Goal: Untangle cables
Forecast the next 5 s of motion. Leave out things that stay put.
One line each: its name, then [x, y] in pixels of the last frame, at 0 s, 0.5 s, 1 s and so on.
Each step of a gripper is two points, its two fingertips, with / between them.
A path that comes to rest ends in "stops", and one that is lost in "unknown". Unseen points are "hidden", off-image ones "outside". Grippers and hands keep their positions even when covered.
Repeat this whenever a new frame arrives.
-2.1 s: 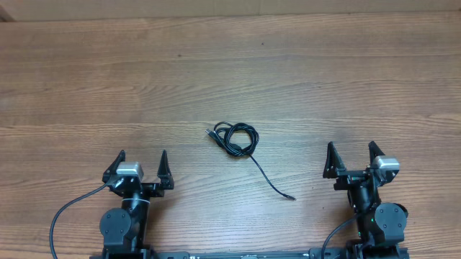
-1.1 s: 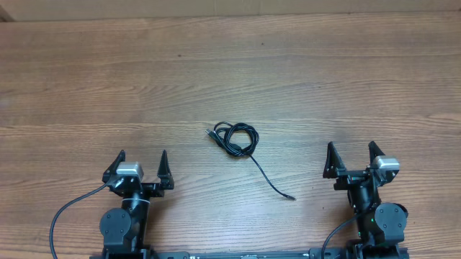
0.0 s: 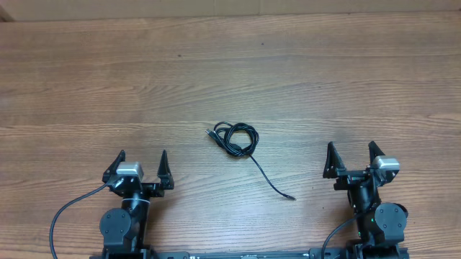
robot's left gripper: [126, 151]/[164, 151] [126, 151]/[164, 151] [122, 152]/[160, 151] [125, 152]/[163, 151] [130, 148]/[169, 152] [129, 150]/[169, 156] [120, 157]/[164, 164] [126, 163]/[171, 178] [145, 156]/[186, 177] [168, 176]/[200, 191] [177, 182]/[204, 186]

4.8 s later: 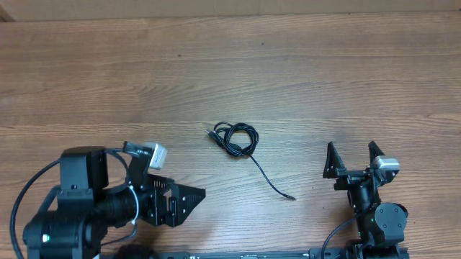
robot's left gripper: [175, 183]/[204, 192] [175, 176]/[203, 179] [171, 172]/[200, 169] [172, 169]/[201, 165] [180, 150]/[205, 148] [193, 136]/[218, 139] [180, 110]/[222, 118] [199, 104]/[239, 117] [213, 103]/[246, 121] [218, 115]/[237, 133] [230, 126]/[231, 126]

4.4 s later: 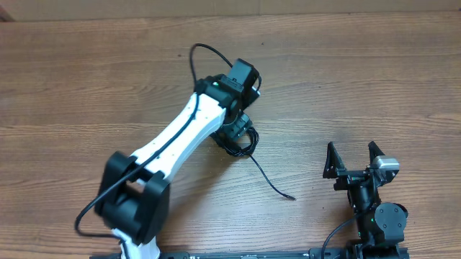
black coiled cable bundle: [239, 142] [239, 142] [240, 142] [240, 143] [242, 144] [239, 146] [229, 159] [234, 154] [231, 148] [223, 139] [215, 131]
robot's left gripper: [216, 111]/[237, 130] [230, 126]/[231, 126] [225, 122]/[239, 134] [231, 130]/[235, 132] [232, 133]/[233, 133] [228, 137]/[228, 137] [214, 164]/[243, 152] [225, 155]/[232, 153] [227, 154]/[227, 154] [214, 138]/[214, 138] [200, 126]/[200, 125]

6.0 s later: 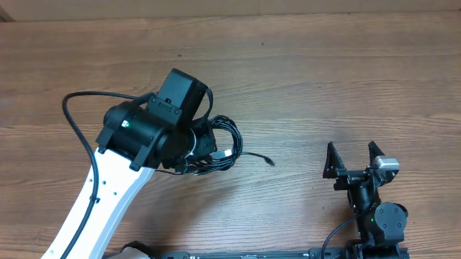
black coiled cable bundle: [216, 149] [220, 160] [223, 168] [223, 168] [223, 168] [223, 168] [223, 168] [230, 164] [239, 159] [241, 172] [244, 185]
robot's left gripper: [204, 150]/[208, 149] [191, 156]/[223, 143] [177, 132]/[216, 131] [188, 156]/[212, 158] [196, 165]/[214, 163] [200, 168]/[213, 163] [207, 169]/[215, 165] [211, 172]/[211, 171] [228, 151]/[228, 151] [225, 155]/[225, 155] [235, 171]/[235, 171]
robot's right gripper: [332, 144]/[369, 143] [332, 144]/[369, 143] [327, 145]/[355, 144] [300, 167]/[314, 156] [292, 178]/[304, 164] [292, 179]/[303, 165] [292, 179]/[303, 165] [288, 189]/[296, 172] [289, 194]/[289, 185] [297, 181]/[300, 176] [286, 182]/[295, 176]

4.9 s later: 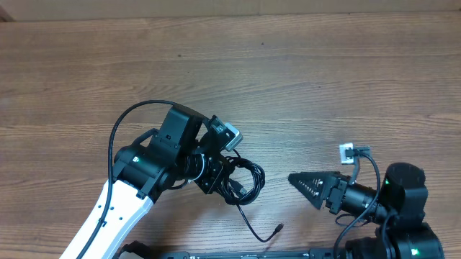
black coiled cable bundle: [243, 183] [249, 188] [251, 188] [247, 177] [230, 156] [218, 146] [218, 157] [224, 164] [235, 169] [243, 176] [244, 179]
robot's left gripper: [232, 169]/[232, 170] [241, 175]/[242, 175] [249, 175]/[249, 175] [235, 164]/[236, 164] [217, 152]/[217, 152] [195, 142]/[195, 142] [196, 157]/[196, 157] [205, 158]/[206, 158] [220, 161]/[220, 161] [226, 168]/[227, 168] [233, 173]/[233, 173]
robot's right gripper: [290, 178]/[299, 175] [276, 187]/[286, 173] [267, 180]/[275, 170] [266, 170]/[266, 170] [268, 175]/[268, 175] [273, 179]/[276, 178] [266, 179]/[284, 175] [265, 177]/[286, 173] [262, 172]/[280, 170] [257, 160]/[268, 157] [263, 141]/[274, 141]

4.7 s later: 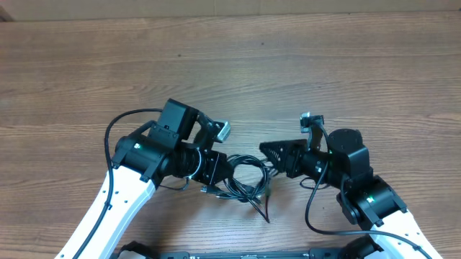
black coiled cable bundle: [246, 180] [243, 178] [235, 182] [224, 190] [220, 193] [231, 181] [243, 169] [247, 169] [247, 174] [233, 160] [232, 160]
robot's left gripper: [231, 172]/[231, 172] [228, 170]/[229, 170] [221, 176]/[221, 176] [215, 183]/[215, 183] [213, 188]/[214, 188] [220, 173]/[220, 173] [235, 164]/[235, 164] [247, 167]/[247, 168] [247, 180]/[247, 181] [232, 153]/[232, 153] [232, 149]/[232, 149]
robot's right gripper: [262, 147]/[271, 145] [263, 140]/[277, 138] [277, 147]/[301, 144] [283, 161]/[311, 162] [284, 148]/[309, 152] [287, 169]/[305, 172] [278, 170]/[296, 172] [263, 157]/[280, 157] [255, 134]/[273, 132] [276, 157]/[294, 156] [273, 173]/[290, 185]

